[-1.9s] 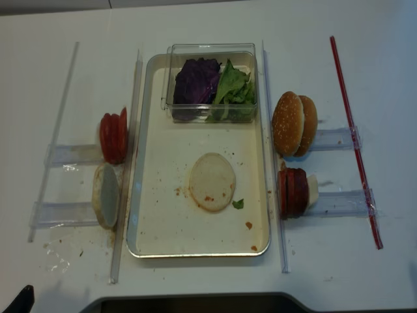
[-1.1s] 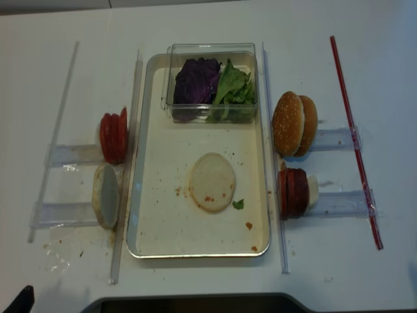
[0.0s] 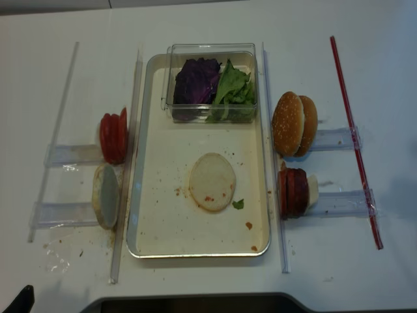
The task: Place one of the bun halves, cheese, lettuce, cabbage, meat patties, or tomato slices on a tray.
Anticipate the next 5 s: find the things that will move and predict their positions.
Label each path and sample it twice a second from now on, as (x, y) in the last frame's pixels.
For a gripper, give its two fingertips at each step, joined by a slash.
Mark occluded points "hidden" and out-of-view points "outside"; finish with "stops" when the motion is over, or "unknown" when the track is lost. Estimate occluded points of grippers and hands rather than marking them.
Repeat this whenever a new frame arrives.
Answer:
green lettuce leaf: (233, 88) (233, 88) (233, 88) (233, 88) (233, 88) (233, 88) (233, 88) (232, 90) (232, 90) (231, 83) (230, 75)
right gripper: outside outside outside (270, 29)/(297, 27) (241, 57)/(270, 52) (224, 78)/(254, 74) (222, 84)/(251, 81) (221, 94)/(247, 92) (221, 101)/(243, 101) (222, 93)/(238, 93) (224, 86)/(233, 86)

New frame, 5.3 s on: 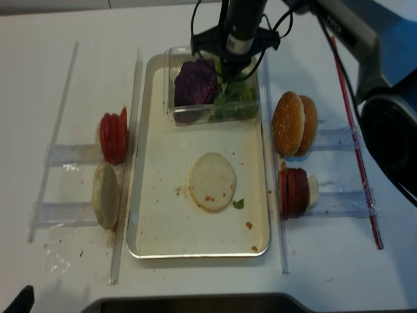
green lettuce leaf: (229, 70) (232, 56) (226, 88) (218, 126) (215, 155) (213, 174) stops
right gripper: (225, 81)/(230, 81) (228, 69)/(233, 69) (224, 102)/(229, 102) (216, 141)/(221, 141) (213, 169)/(218, 169) (210, 188)/(215, 188) (203, 188)/(219, 183) (192, 181)/(224, 169) (191, 163)/(225, 150) (216, 127)/(252, 117) (271, 92)/(309, 88)

